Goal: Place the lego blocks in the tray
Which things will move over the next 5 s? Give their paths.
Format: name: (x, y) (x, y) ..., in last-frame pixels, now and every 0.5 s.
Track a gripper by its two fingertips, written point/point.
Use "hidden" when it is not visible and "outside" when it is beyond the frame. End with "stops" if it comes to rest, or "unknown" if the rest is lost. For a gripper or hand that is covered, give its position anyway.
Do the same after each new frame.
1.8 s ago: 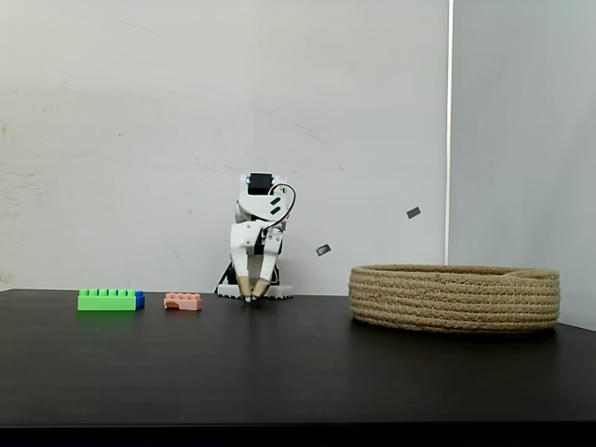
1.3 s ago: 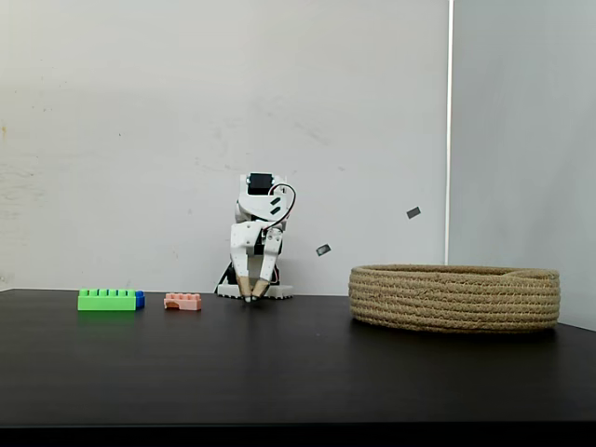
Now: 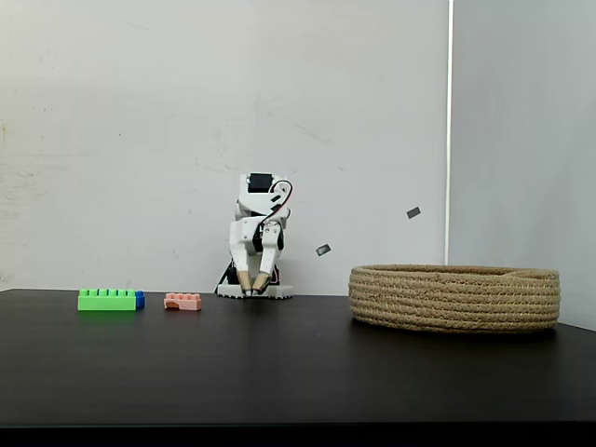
pink lego block: (183, 302) (183, 302) (183, 302) (183, 302) (183, 302) (259, 262) (334, 222) (416, 251) hidden hidden hidden
gripper: (259, 314)/(259, 314) (224, 276)/(183, 257) (188, 294)/(139, 285) (187, 310)/(138, 304) (186, 323)/(155, 321) (193, 289)/(178, 288) (325, 222)/(316, 216) (428, 254)/(422, 246) (385, 259)/(362, 244) (173, 274)/(129, 267) (140, 297)/(99, 293)

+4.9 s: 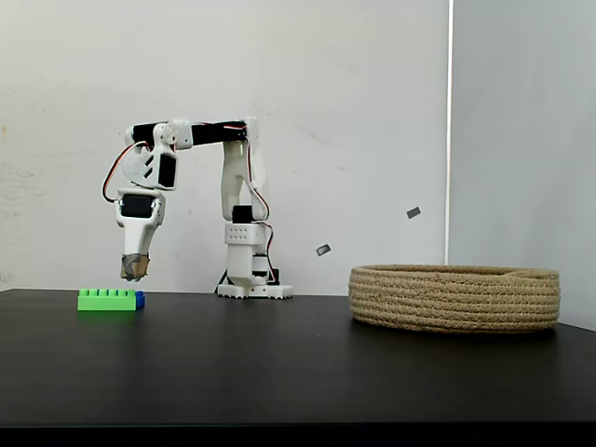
green lego block: (106, 300) (106, 300) (106, 300) (106, 300) (106, 300) (116, 290) (223, 221) (403, 210) hidden hidden hidden
gripper: (142, 300)/(101, 297) (139, 298)/(96, 294) (129, 311)/(84, 309) (118, 307)/(71, 303) (120, 327)/(74, 325) (119, 328)/(103, 327) (238, 241)/(223, 236) (413, 231)/(407, 225) (385, 247)/(353, 229) (199, 253)/(146, 243) (134, 287)/(84, 283)

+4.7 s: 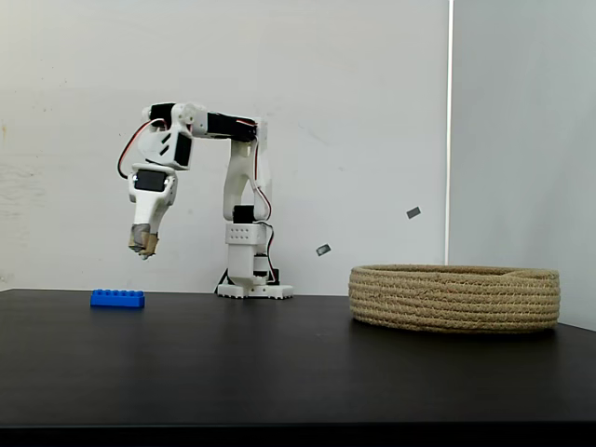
blue lego block: (117, 299) (117, 299) (117, 299) (118, 291) (118, 284) (234, 247) (372, 240) hidden hidden hidden hidden
gripper: (152, 270)/(100, 263) (132, 295)/(84, 292) (126, 309)/(78, 305) (126, 328)/(87, 325) (125, 320)/(111, 319) (229, 250)/(214, 245) (409, 254)/(404, 247) (393, 252)/(380, 233) (279, 286)/(279, 286) (261, 308)/(261, 308) (259, 319)/(259, 319)

